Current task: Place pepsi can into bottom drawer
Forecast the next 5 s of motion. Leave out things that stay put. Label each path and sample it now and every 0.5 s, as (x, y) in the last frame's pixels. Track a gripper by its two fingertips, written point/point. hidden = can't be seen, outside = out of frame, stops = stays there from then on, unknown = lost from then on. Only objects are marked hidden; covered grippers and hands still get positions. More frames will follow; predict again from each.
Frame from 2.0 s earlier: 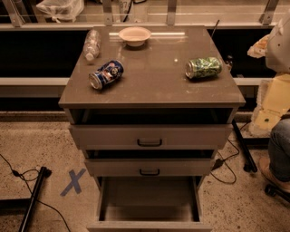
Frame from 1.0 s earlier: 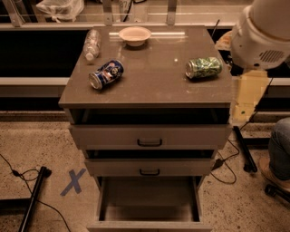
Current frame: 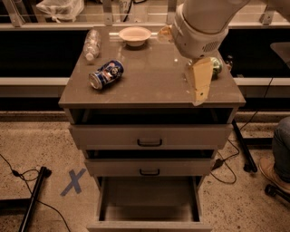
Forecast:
blue pepsi can: (106, 74) (106, 74) (106, 74) (106, 74) (106, 74) (106, 74) (106, 74) (107, 75) (109, 77) (111, 75) (130, 65)
robot gripper with yellow fingers: (158, 38)/(197, 105) (149, 46)/(192, 102) (142, 54)/(186, 95) (131, 55)/(176, 91) (119, 52)/(165, 87) (108, 52)/(154, 85) (99, 55)/(145, 87) (96, 61)/(137, 89) (99, 68)/(126, 87) (103, 70)/(121, 84) (123, 58)/(139, 76)

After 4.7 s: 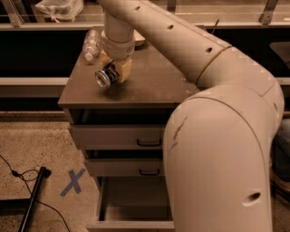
blue pepsi can: (111, 72) (139, 62) (172, 71) (207, 91) (242, 111) (232, 126) (223, 141) (217, 151) (208, 153) (200, 157) (201, 163)
robot gripper with yellow fingers: (104, 66)/(121, 82) (132, 54)/(148, 72) (165, 62)/(179, 83) (200, 82)/(211, 104) (236, 101)/(244, 125) (227, 117)/(233, 140) (218, 133)/(222, 155) (213, 143)/(215, 165) (205, 145)/(205, 167) (198, 149)/(196, 171) (201, 155)/(197, 176)

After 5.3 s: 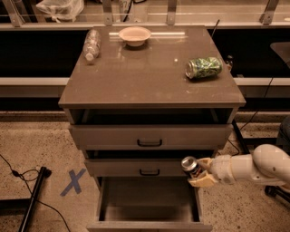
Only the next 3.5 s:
blue pepsi can: (194, 169) (187, 178) (187, 182) (184, 189) (181, 193) (179, 195) (177, 197) (177, 197)
robot gripper with yellow fingers: (194, 162)/(188, 181) (188, 170)/(182, 190) (188, 174)/(182, 193) (185, 181)/(178, 199) (182, 185)/(176, 203) (180, 188)/(175, 205) (178, 189)/(174, 206) (177, 189)/(174, 206)

